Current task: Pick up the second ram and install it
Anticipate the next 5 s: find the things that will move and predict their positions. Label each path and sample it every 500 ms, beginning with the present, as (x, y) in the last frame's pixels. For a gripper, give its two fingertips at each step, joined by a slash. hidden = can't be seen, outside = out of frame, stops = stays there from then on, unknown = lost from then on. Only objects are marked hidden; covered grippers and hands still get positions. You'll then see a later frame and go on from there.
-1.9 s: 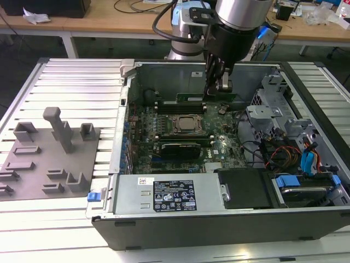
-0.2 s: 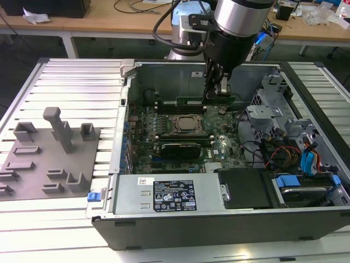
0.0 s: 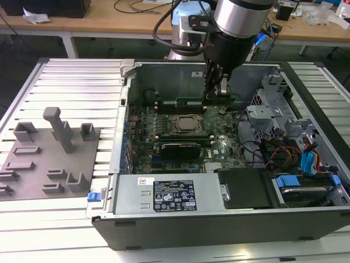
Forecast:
green RAM stick: (206, 101) (205, 103) (205, 104) (205, 105) (204, 106) (204, 107) (203, 108) (203, 109) stops
gripper: (206, 101)/(206, 102) (205, 102)/(205, 104) (205, 103)/(205, 105) (205, 104)/(205, 106) (205, 106)/(205, 107) (204, 106)/(205, 108) (204, 108)/(204, 109) (204, 108)/(204, 110) (204, 109)/(204, 111) stops

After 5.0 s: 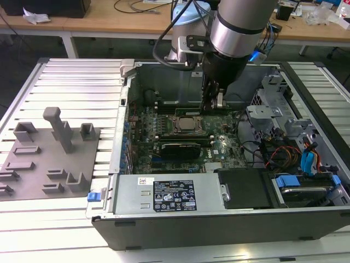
green RAM stick: (203, 112) (201, 112) (198, 113) (197, 114) (197, 115) (197, 116) (197, 117) (197, 118) stops
gripper: (203, 111)/(203, 113) (202, 112)/(202, 113) (197, 113)/(197, 114) (197, 115)/(197, 116) (197, 115)/(197, 116) (197, 115)/(197, 116) (197, 116)/(197, 117) (197, 117)/(197, 118) stops

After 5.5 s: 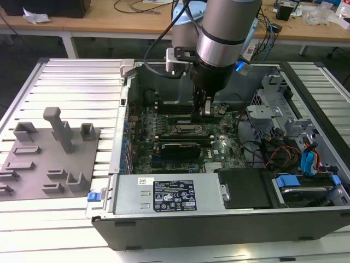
green RAM stick: (194, 121) (192, 124) (190, 127) (188, 130) (186, 134) stops
gripper: (195, 120)/(195, 121) (191, 123)/(191, 124) (188, 127)/(188, 128) (187, 131)/(187, 132) (185, 133)/(185, 134) (185, 133)/(185, 134) (186, 133)/(186, 134) (185, 134)/(185, 135) stops

